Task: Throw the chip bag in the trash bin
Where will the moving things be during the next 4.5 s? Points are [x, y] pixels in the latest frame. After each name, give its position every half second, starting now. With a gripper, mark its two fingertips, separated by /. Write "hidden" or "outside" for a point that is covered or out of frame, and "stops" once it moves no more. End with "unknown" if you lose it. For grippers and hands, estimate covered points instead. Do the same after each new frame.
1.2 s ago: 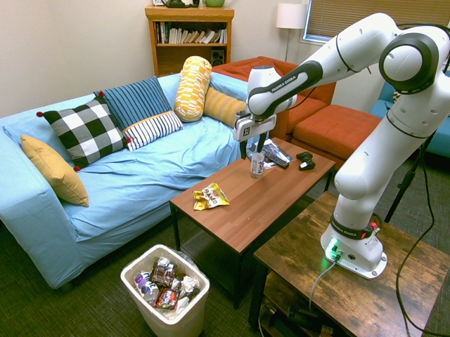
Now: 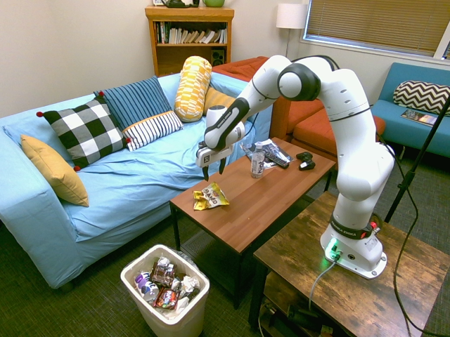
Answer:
yellow chip bag: [210, 197] [210, 197] [209, 197] [208, 196] [209, 196] [209, 190] [193, 195] [175, 225] [168, 250] [165, 264]
robot gripper: [207, 181]/[221, 174] [204, 191]/[218, 184] [206, 191]/[215, 186] [208, 190]/[214, 187] [209, 188]/[212, 186] [207, 181]/[209, 180] [189, 186]/[191, 184] [168, 216]/[170, 215] [158, 239]/[161, 236] [152, 249]/[158, 244]

